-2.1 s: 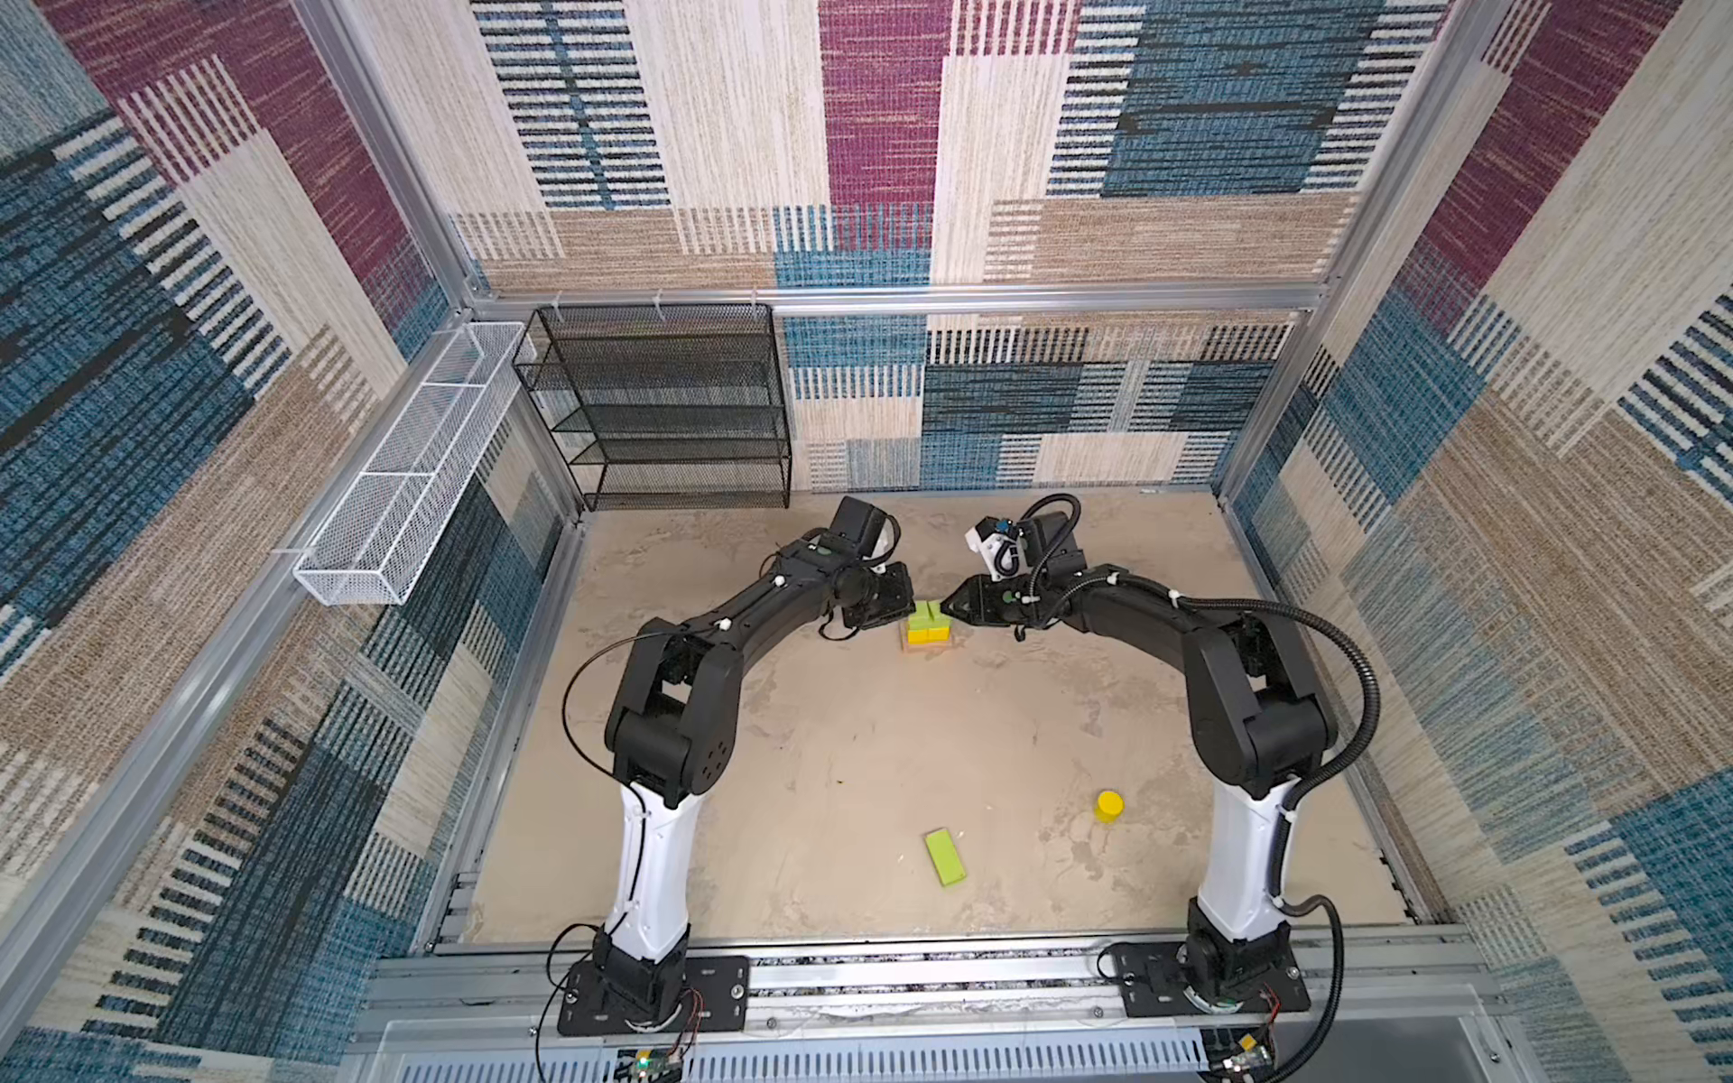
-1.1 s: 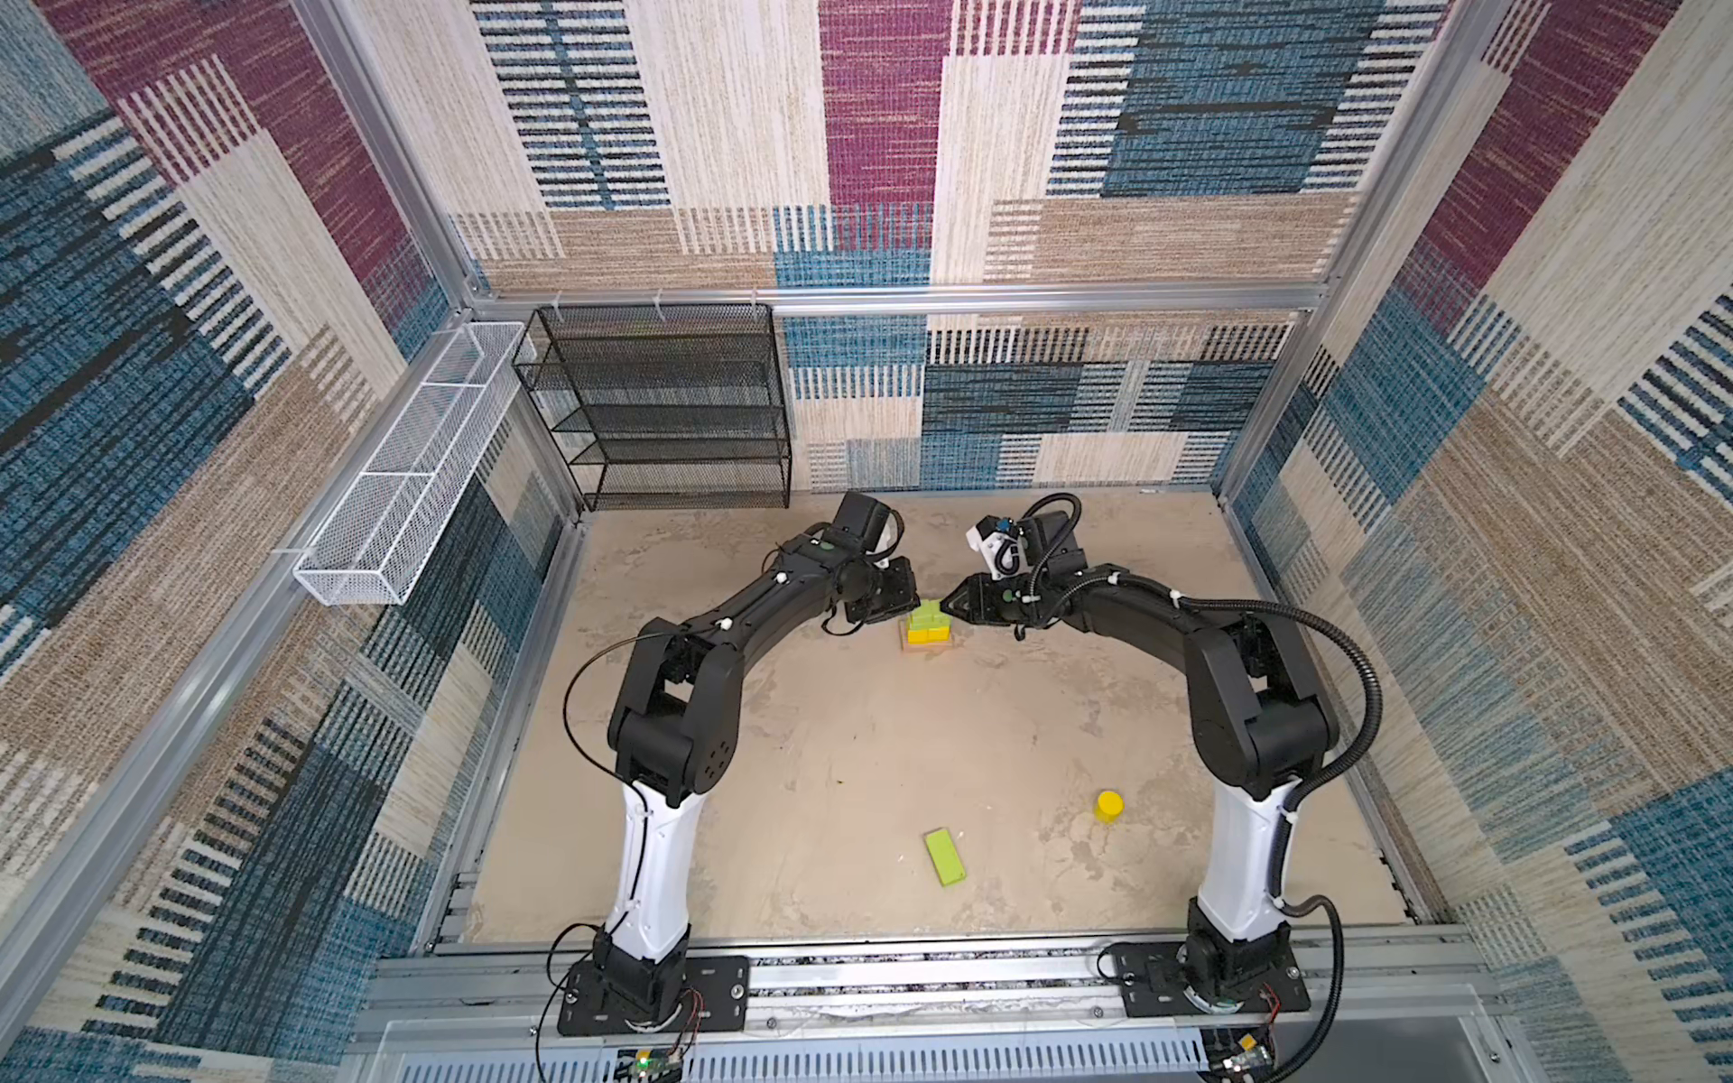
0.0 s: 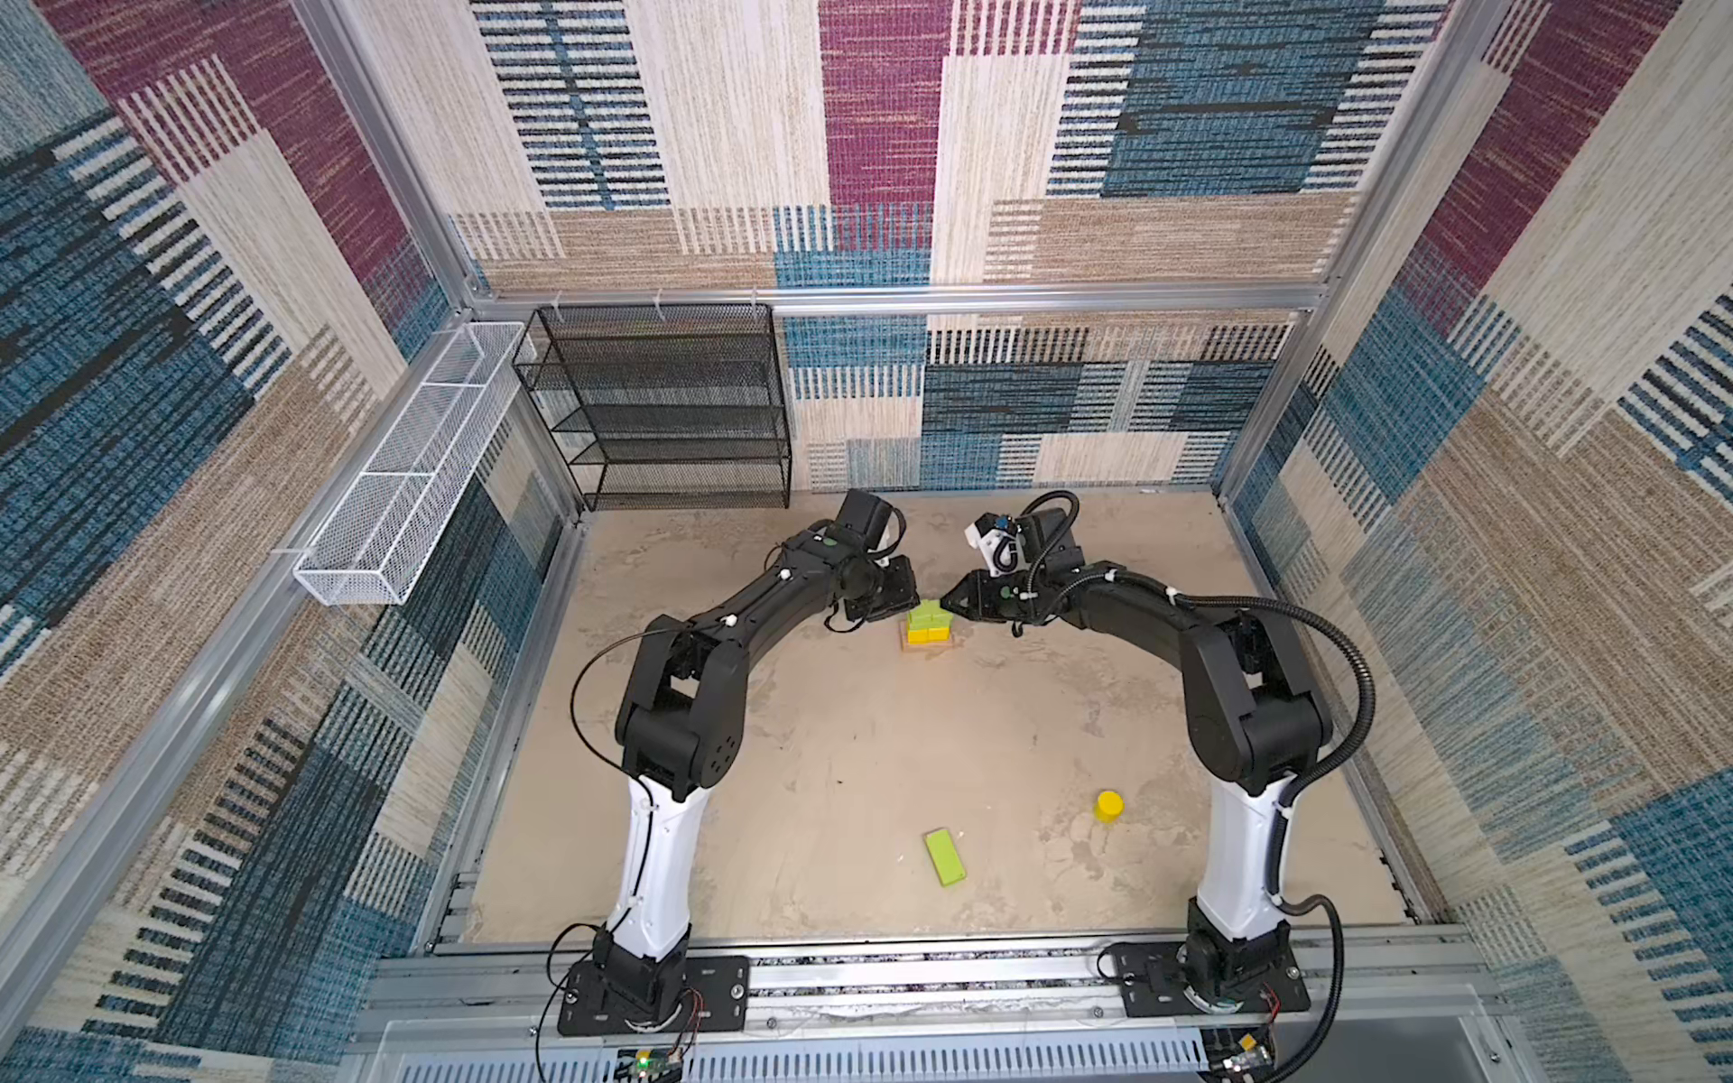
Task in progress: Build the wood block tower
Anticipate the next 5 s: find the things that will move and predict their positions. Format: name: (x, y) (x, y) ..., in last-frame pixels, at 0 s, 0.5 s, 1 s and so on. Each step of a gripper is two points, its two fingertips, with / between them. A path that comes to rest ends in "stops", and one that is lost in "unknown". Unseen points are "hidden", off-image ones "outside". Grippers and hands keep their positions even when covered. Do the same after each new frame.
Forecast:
robot's left gripper: (904, 606)/(920, 601) (904, 606)/(919, 601) (902, 606)/(922, 600) (889, 596)/(915, 588) (841, 615)/(869, 606) (805, 623)/(835, 615) (801, 621)/(831, 614) (796, 621)/(827, 613) stops
robot's right gripper: (941, 603)/(949, 604) (941, 603)/(949, 604) (938, 602)/(952, 604) (942, 582)/(967, 584) (952, 627)/(980, 627) (939, 737)/(972, 734) (933, 814)/(976, 808) (933, 846)/(983, 839) (918, 885)/(967, 878) (874, 891)/(919, 881) (856, 869)/(901, 855)

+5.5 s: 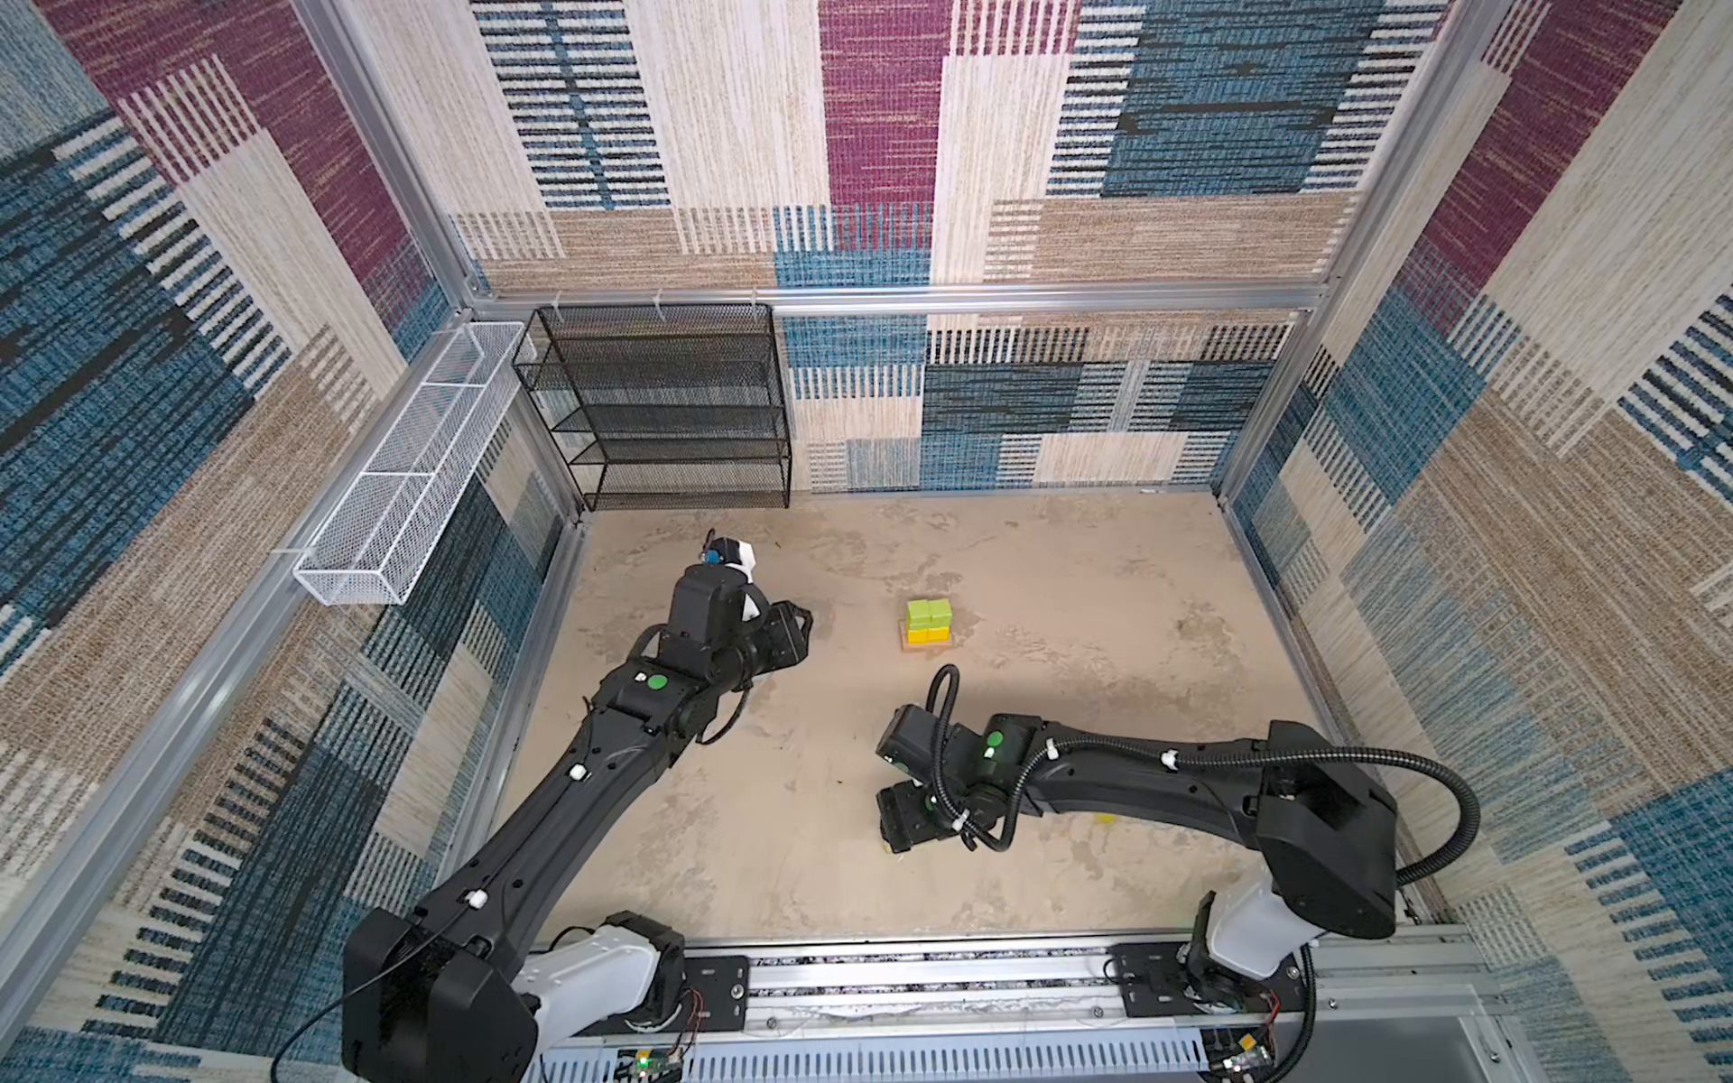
robot's right gripper: (883, 835)/(938, 819) (875, 842)/(936, 823) (874, 842)/(937, 824) (880, 848)/(938, 831) (882, 848)/(932, 833) (884, 846)/(927, 834) (882, 826)/(925, 814) (892, 755)/(935, 746) (902, 658)/(943, 650) (915, 591)/(954, 584) (910, 594)/(948, 586)

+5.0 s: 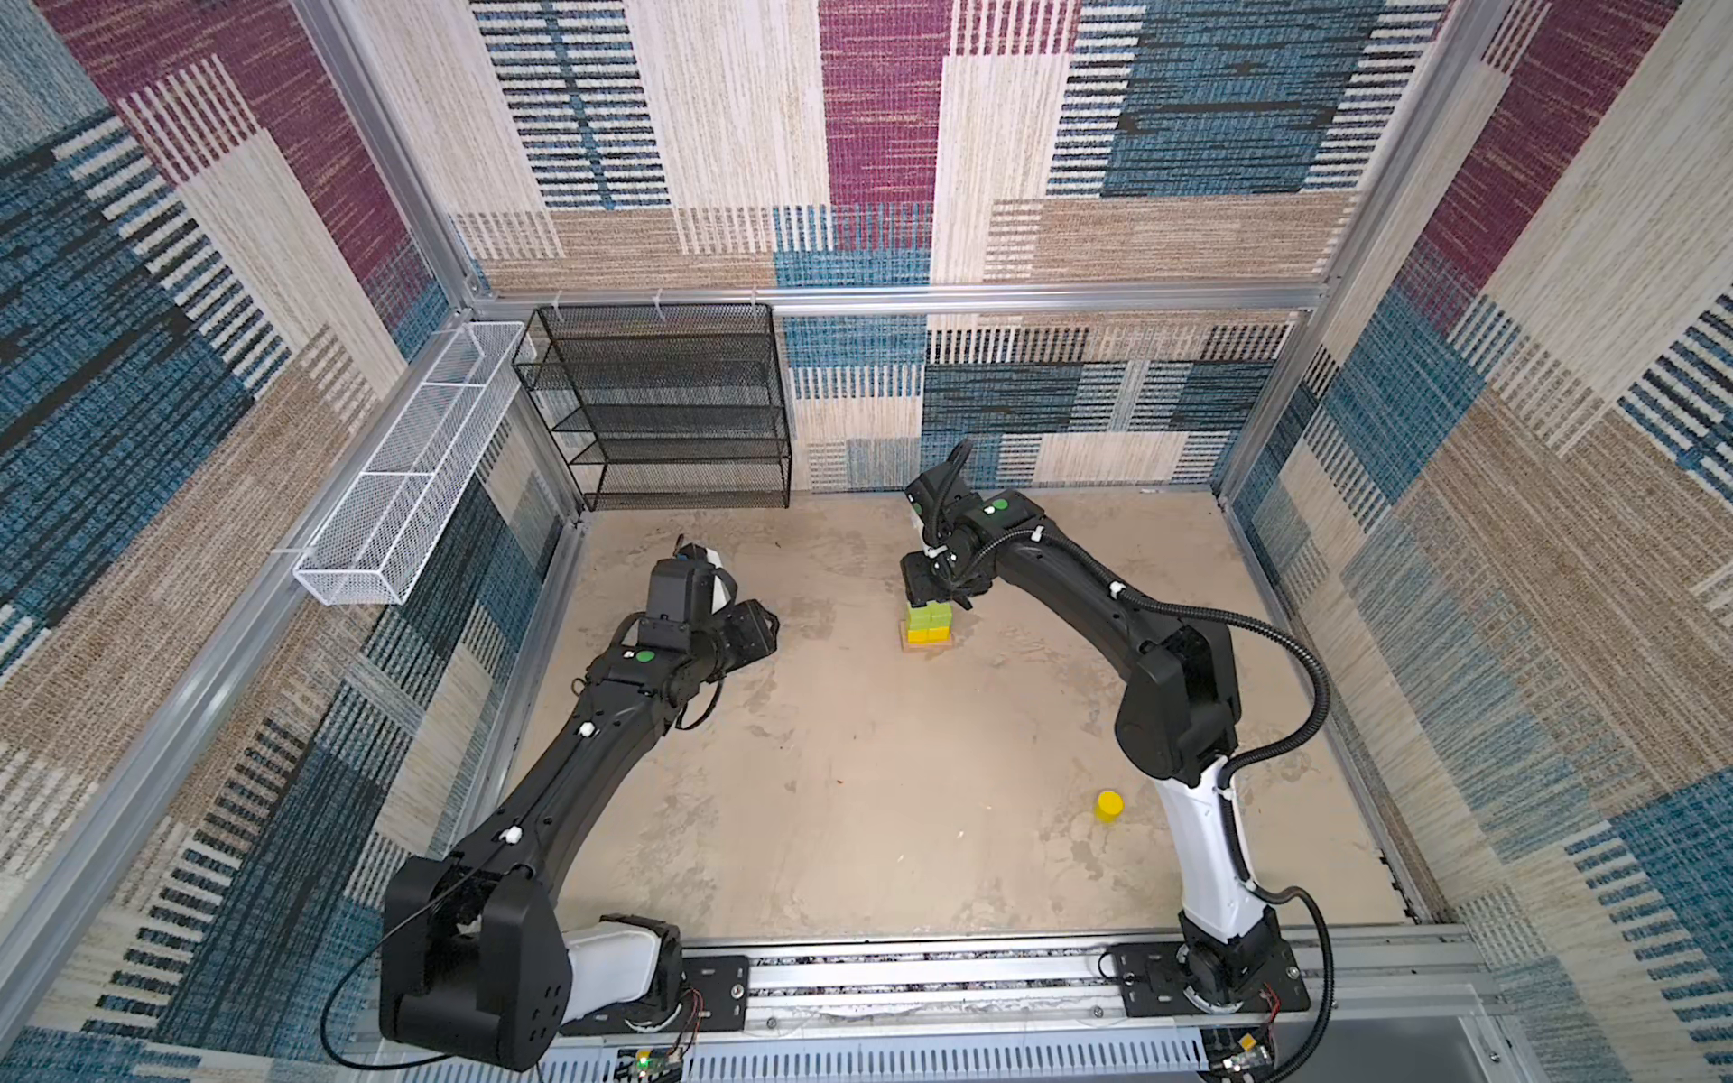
robot's left gripper: (749, 634)/(776, 622) (749, 635)/(775, 622) (749, 634)/(775, 621) (747, 634)/(773, 621) (748, 634)/(774, 621) (747, 632)/(773, 619) (746, 633)/(772, 620) (750, 632)/(775, 620) (844, 626)/(873, 623) (879, 654)/(914, 656) (886, 648)/(923, 650)
robot's right gripper: (910, 594)/(948, 586) (911, 601)/(948, 594) (912, 604)/(948, 597) (911, 605)/(948, 598) (913, 608)/(950, 602) (910, 609)/(953, 602) (907, 604)/(954, 597) (915, 590)/(971, 584) (975, 576)/(976, 576) (1013, 565)/(1014, 565) (1027, 566)/(1029, 566)

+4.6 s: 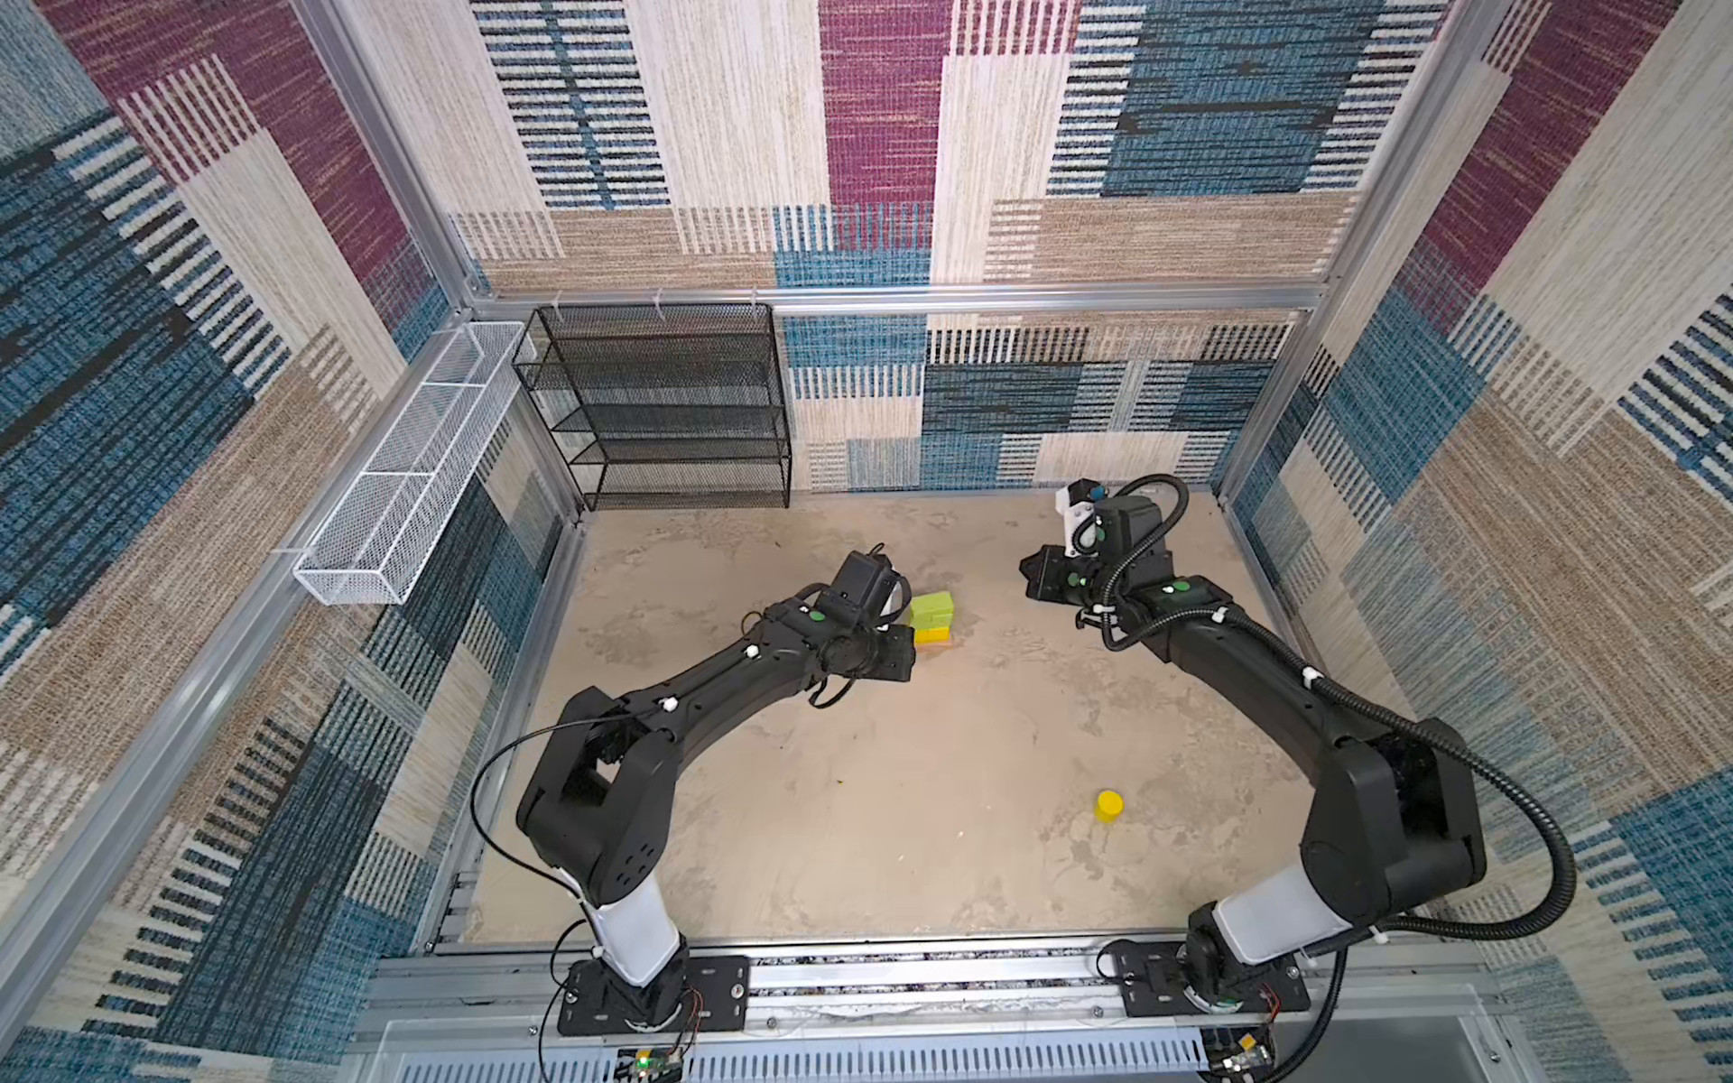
robot's left gripper: (878, 655)/(914, 658) (887, 647)/(924, 648) (888, 641)/(924, 640) (888, 636)/(924, 635) stops

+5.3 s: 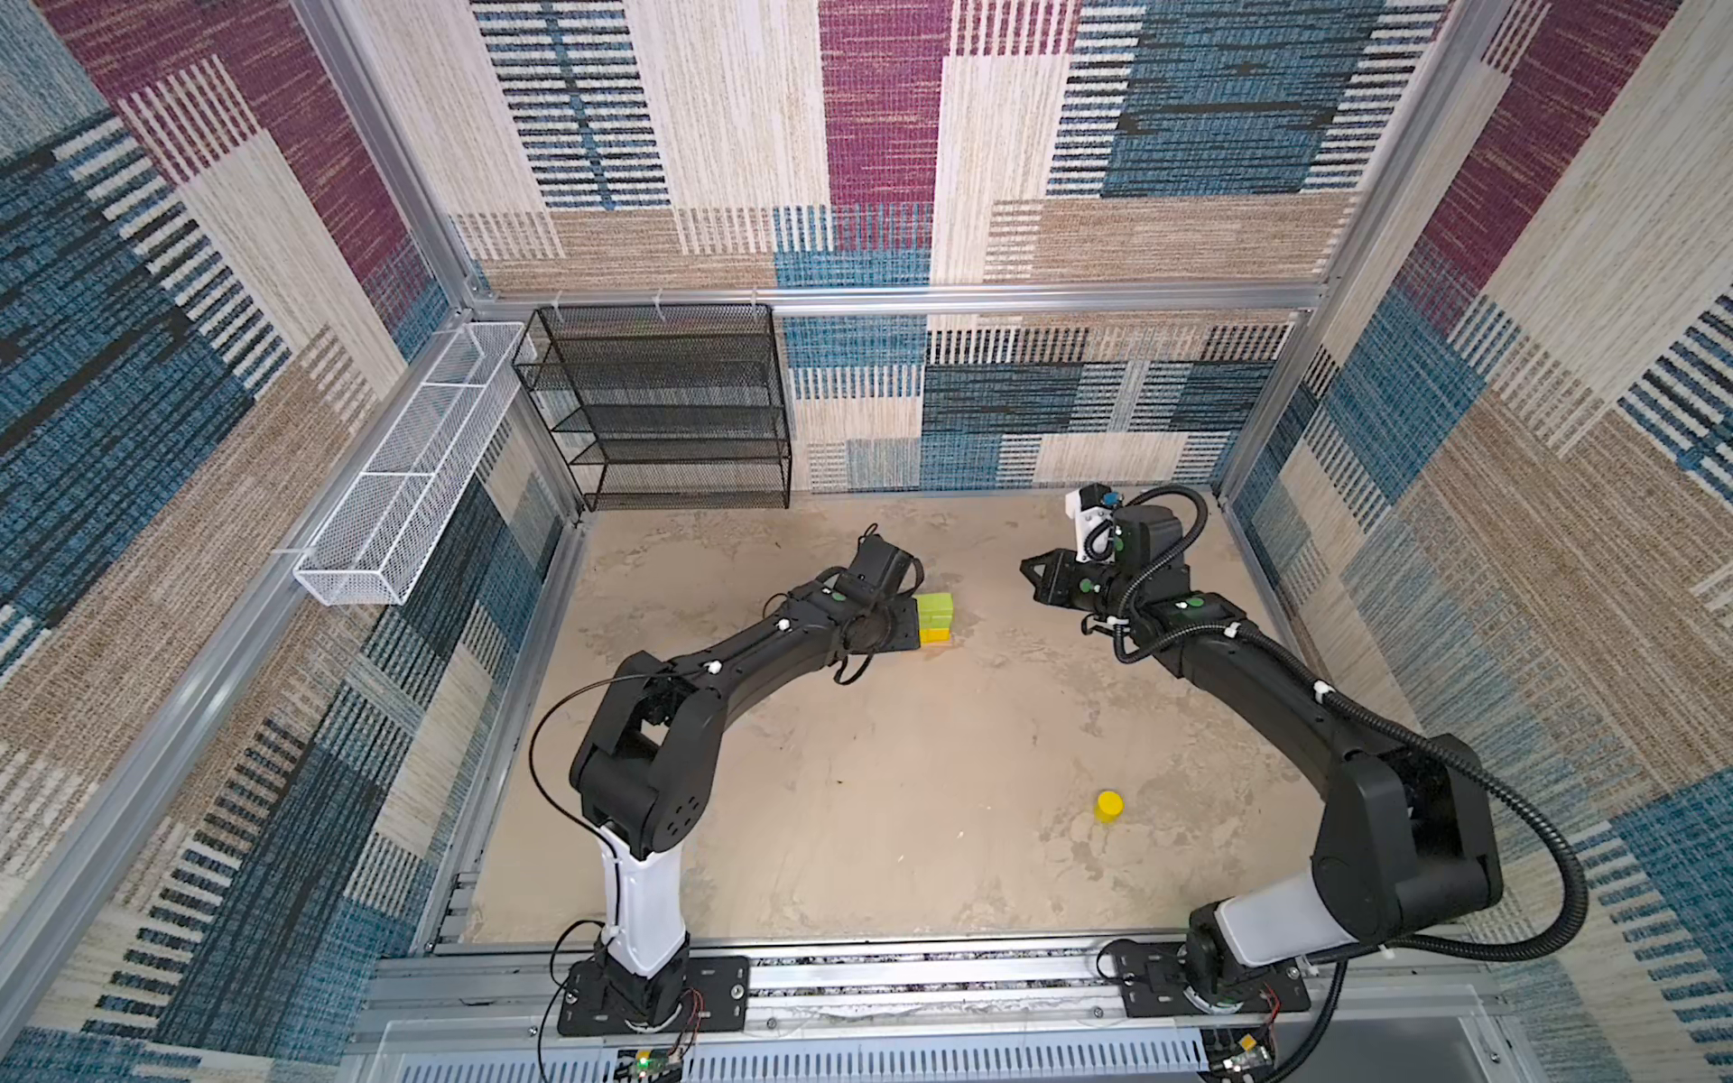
robot's left gripper: (881, 630)/(915, 627) (858, 620)/(894, 615) (808, 625)/(841, 617) stops
robot's right gripper: (1022, 565)/(1023, 565) (1019, 568)/(1036, 572) (1012, 616)/(1042, 622) (1024, 690)/(1063, 699) (1040, 731)/(1084, 743) (1063, 765)/(1111, 779) (1077, 792)/(1132, 807) (1080, 804)/(1119, 815) (1079, 798)/(1109, 807) (1074, 792)/(1100, 799) (1070, 792)/(1096, 798)

